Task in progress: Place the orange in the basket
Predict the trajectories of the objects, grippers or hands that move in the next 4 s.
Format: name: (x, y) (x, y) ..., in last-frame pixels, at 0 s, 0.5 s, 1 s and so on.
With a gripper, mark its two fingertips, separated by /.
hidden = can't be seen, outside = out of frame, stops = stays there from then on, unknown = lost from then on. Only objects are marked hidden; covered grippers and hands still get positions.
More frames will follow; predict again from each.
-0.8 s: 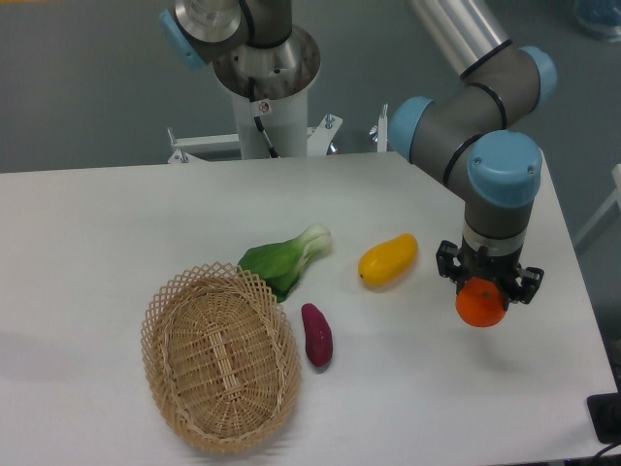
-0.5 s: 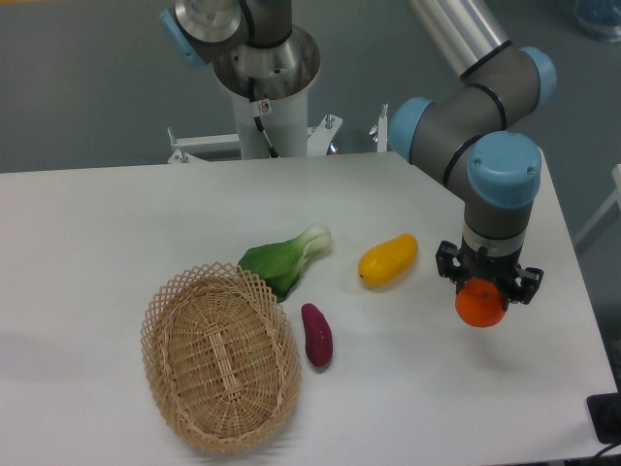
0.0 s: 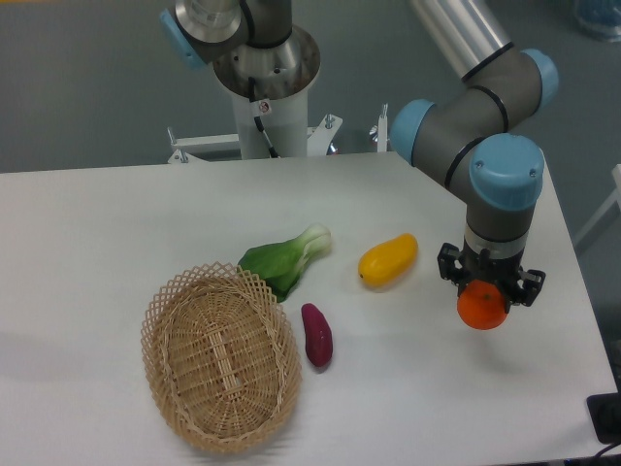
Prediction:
orange: (482, 305) (444, 317) (359, 329) (243, 325) (197, 312) stops
gripper: (504, 305)/(468, 293) (482, 310)/(447, 297) (412, 338)/(382, 321) (240, 321)/(216, 303) (209, 316)/(187, 299) (212, 321)/(188, 301) (218, 324)/(179, 297) (286, 321)/(238, 304) (404, 299)/(353, 280)

